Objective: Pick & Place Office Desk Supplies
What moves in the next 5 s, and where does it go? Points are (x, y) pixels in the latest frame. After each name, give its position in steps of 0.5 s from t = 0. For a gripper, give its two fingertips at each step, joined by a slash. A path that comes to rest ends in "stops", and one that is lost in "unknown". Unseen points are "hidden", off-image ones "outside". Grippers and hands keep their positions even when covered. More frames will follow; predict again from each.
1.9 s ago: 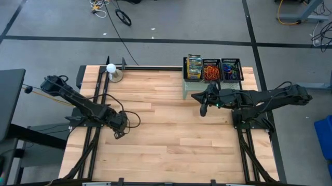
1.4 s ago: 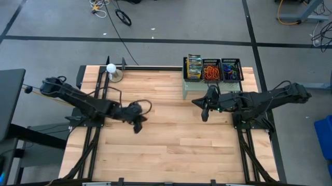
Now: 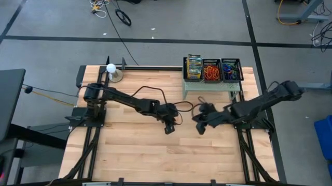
robot's left gripper: (176, 121)/(177, 124) (174, 124)/(174, 127) (164, 122)/(164, 126) (155, 118)/(155, 118) (153, 117)/(153, 117) (153, 116)/(153, 116) (153, 113)/(153, 113) (153, 112)/(153, 112) (153, 111)/(153, 112) (152, 106)/(152, 106) (156, 110)/(156, 111)
robot's right gripper: (193, 118)/(193, 117) (187, 125)/(190, 121) (181, 125)/(185, 122) (177, 121)/(181, 118) (177, 120)/(178, 119) (179, 117)/(179, 117) (208, 84)/(208, 84) (215, 68)/(215, 68) (215, 67)/(219, 66) (207, 76)/(207, 76) (207, 90)/(207, 89)

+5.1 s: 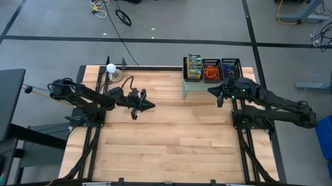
robot's left gripper: (155, 107)/(155, 107) (151, 95)/(151, 95) (139, 89)/(140, 90) (136, 89)/(136, 90) (132, 90)/(133, 91) (131, 99)/(131, 100) (130, 94)/(130, 95) (132, 101)/(132, 102) stops
robot's right gripper: (208, 90)/(208, 89) (207, 94)/(207, 93) (208, 95)/(208, 94) (212, 97)/(212, 97) (209, 98)/(209, 97) (209, 99)/(209, 98) (211, 92)/(211, 92) stops

